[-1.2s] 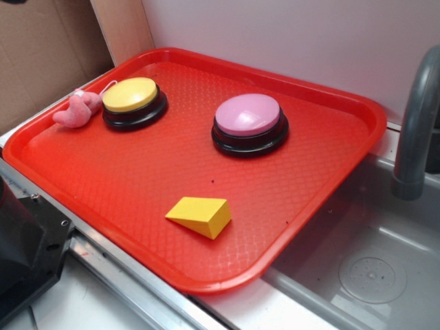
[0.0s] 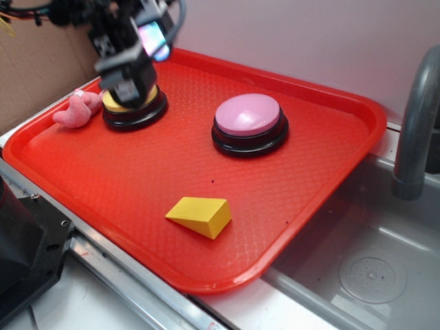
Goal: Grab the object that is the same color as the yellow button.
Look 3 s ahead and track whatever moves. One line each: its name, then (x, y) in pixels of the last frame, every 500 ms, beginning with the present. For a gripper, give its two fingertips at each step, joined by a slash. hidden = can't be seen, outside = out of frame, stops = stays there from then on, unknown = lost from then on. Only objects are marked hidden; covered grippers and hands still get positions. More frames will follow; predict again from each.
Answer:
yellow wedge block: (202, 216) (202, 216) (202, 216) (201, 217) (201, 217) (179, 155) (129, 90)
robot's right gripper: (172, 60)/(157, 92) (214, 144)/(162, 177) (227, 188)/(178, 222) (242, 206)/(201, 244) (237, 213)/(207, 243) (217, 152)/(202, 182) (157, 78)/(166, 99)

